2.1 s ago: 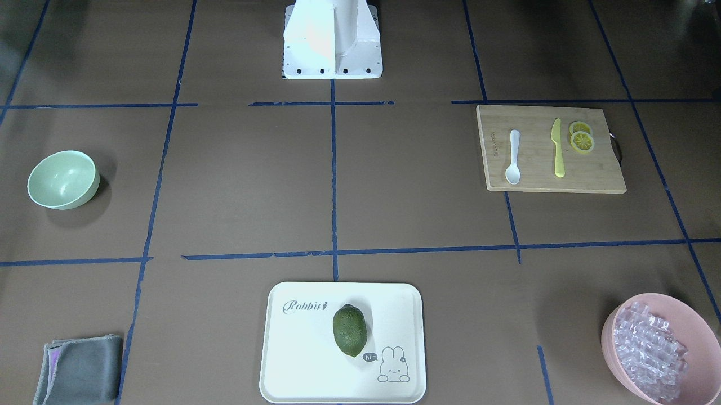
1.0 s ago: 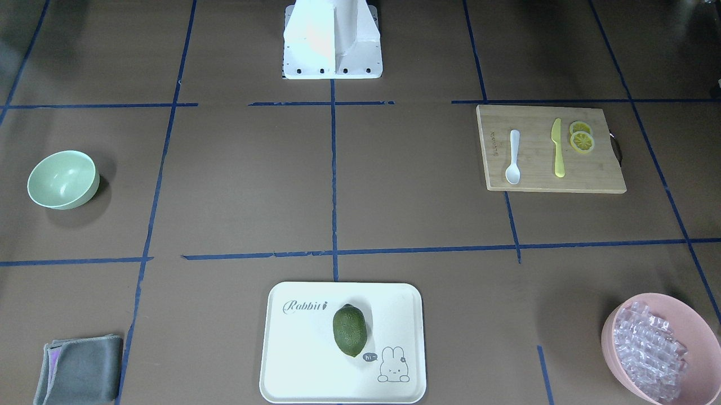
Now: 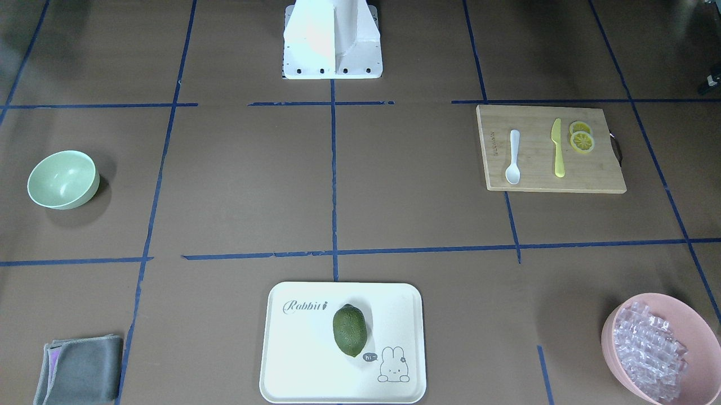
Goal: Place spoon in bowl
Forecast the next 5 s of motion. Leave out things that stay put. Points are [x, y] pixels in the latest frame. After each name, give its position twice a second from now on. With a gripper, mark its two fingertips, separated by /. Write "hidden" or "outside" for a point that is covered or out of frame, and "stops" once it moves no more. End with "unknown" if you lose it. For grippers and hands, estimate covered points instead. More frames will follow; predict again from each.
mint green bowl: [63, 180] [63, 180] [63, 180] [67, 180] [72, 180] [135, 179] [217, 179] [299, 178] [330, 179] stops
robot's left gripper: outside/[700, 92] outside/[695, 93] outside/[694, 93] outside/[694, 93] outside/[694, 93] outside/[694, 92] outside/[694, 94] outside/[694, 95] outside/[688, 96] [701, 120]/[665, 108] [627, 143]/[590, 136]
robot's right gripper: outside outside [40, 174]/outside [59, 180]/[24, 183] [55, 183]/[42, 185] [100, 188]/[98, 188] [231, 172]/[229, 172] [300, 172]/[298, 171] [308, 175]/[306, 174] [320, 171]/[302, 168] [267, 149]/[231, 143]

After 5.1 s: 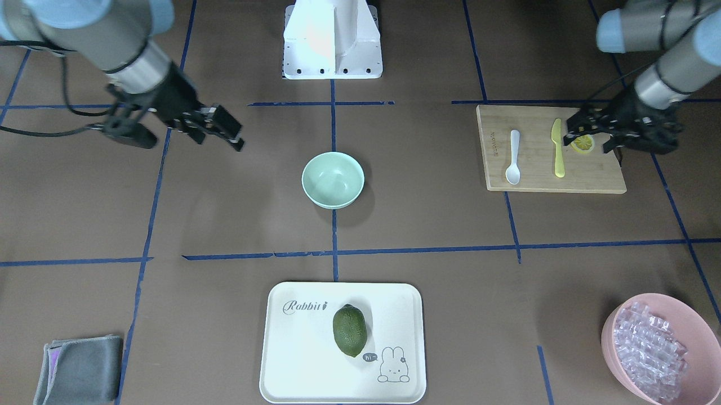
white plastic spoon: [514, 159] [514, 159] [514, 159] [514, 159] [514, 159] [513, 158] [509, 157] [457, 154] [420, 156] [384, 159] [355, 165]
robot's left gripper: [605, 149]/[568, 142] [533, 157]/[498, 149] [529, 159]/[498, 150] [528, 160]/[502, 153] [525, 160]/[506, 155] [519, 160]/[511, 158] [512, 157]/[505, 155] [462, 151]/[456, 149] [417, 146]/[410, 144] [387, 154]/[380, 152] [355, 156]/[349, 154]
robot's right gripper: [243, 147]/[207, 141] [149, 144]/[112, 141] [134, 142]/[97, 139] [134, 142]/[97, 139] [135, 142]/[98, 139] [136, 141]/[99, 139] [135, 141]/[98, 139] [115, 144]/[77, 141] [86, 143]/[47, 142] [75, 143]/[35, 141] [74, 142]/[34, 141]

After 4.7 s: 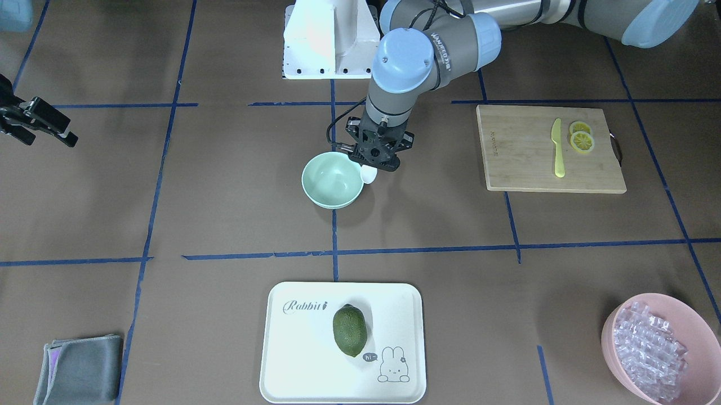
white plastic spoon: [371, 160] [347, 168] [331, 173] stops
robot's left gripper: [378, 153]/[371, 151] [348, 158]/[341, 156] [336, 172]/[327, 170] [355, 177]/[320, 167] [456, 163]/[414, 149] [609, 154]/[562, 136] outside outside outside outside outside
robot's right gripper: [74, 143]/[34, 141] [74, 142]/[34, 141] [73, 143]/[33, 141] [72, 144]/[32, 142] [22, 150]/outside outside outside outside outside outside outside

